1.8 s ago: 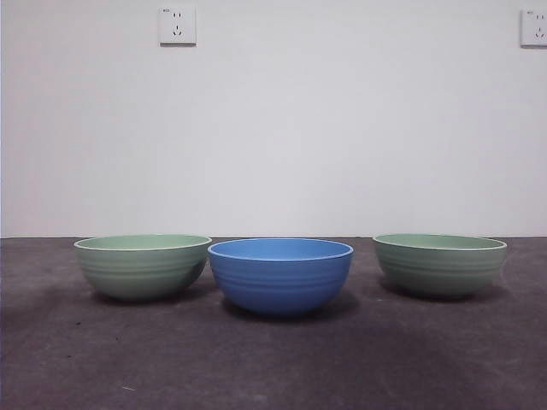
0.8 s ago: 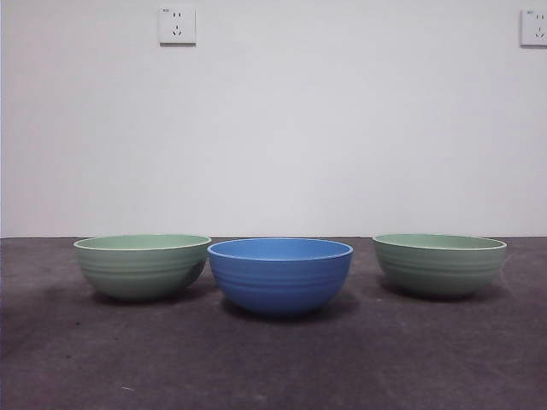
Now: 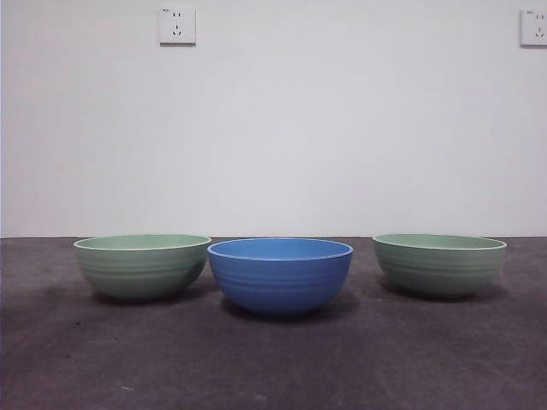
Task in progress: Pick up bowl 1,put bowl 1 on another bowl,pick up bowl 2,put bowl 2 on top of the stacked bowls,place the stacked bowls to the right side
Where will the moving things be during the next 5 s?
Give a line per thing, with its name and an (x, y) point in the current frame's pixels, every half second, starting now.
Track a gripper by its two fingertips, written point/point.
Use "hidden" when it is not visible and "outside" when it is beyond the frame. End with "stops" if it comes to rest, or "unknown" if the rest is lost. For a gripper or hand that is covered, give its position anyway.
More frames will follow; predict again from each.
green bowl: (439, 266) (439, 266) (439, 266) (438, 265) (430, 254) (382, 196) (291, 198) (281, 255) stops
left gripper: outside outside outside outside outside outside outside outside (5, 126)/(53, 101) (32, 202)/(106, 182) (47, 245)/(119, 235)
right gripper: outside (491, 105)/(545, 127) (461, 197)/(539, 218) (471, 230)/(517, 241) (481, 236)/(490, 236) (432, 181)/(439, 181) (342, 182)/(351, 183) (331, 221)/(344, 224) (345, 97)/(380, 113) (403, 2)/(441, 21) (423, 0)/(465, 10)

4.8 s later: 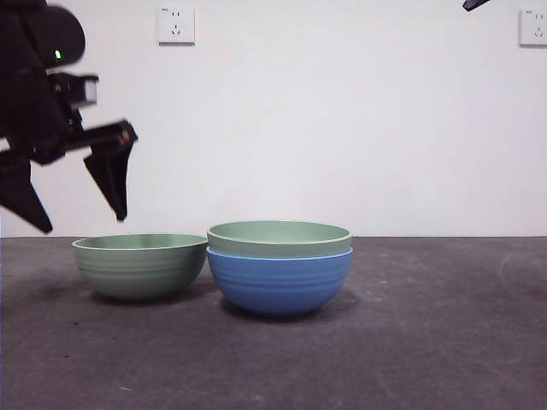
green bowl: (280, 256) (280, 256) (280, 256) (280, 256) (280, 256) (280, 256) (280, 256) (280, 256) (281, 256) (287, 249) (307, 230)
green bowl: (142, 267) (142, 267) (140, 250) (193, 191) (277, 188) (279, 237) (281, 237) (281, 237) (282, 236) (290, 229) (310, 211)
blue bowl: (280, 277) (280, 277) (280, 277) (280, 277) (280, 277) (280, 277) (280, 277) (280, 277) (281, 277) (284, 272) (305, 252)
left gripper: (49, 231)/(122, 220) (45, 267)/(113, 260) (86, 240)/(94, 239) (137, 174)/(145, 174) (221, 175)/(232, 175) (220, 207)/(241, 205) (206, 132)/(250, 121) outside outside outside outside
right gripper: (423, 0)/(465, 9) (423, 0)/(465, 10) (427, 0)/(473, 13) (427, 0)/(473, 13) (430, 0)/(476, 14) (435, 7)/(481, 28) (390, 67)/(456, 97) (317, 196)/(388, 225) (316, 242)/(377, 271) (338, 242)/(358, 253) (358, 226)/(377, 236)

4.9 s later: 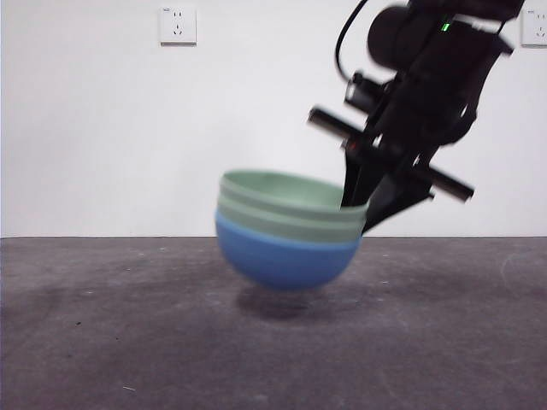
green bowl: (290, 228) (376, 238) (429, 246) stops
green bowl: (293, 208) (378, 220) (430, 230) (426, 234) stops
blue bowl: (287, 250) (375, 259) (429, 265) stops
right gripper: (341, 224)/(360, 235) (424, 233)/(442, 241) (473, 238)/(497, 251) (468, 222)/(509, 246) (495, 137)/(544, 153) outside outside outside outside outside outside

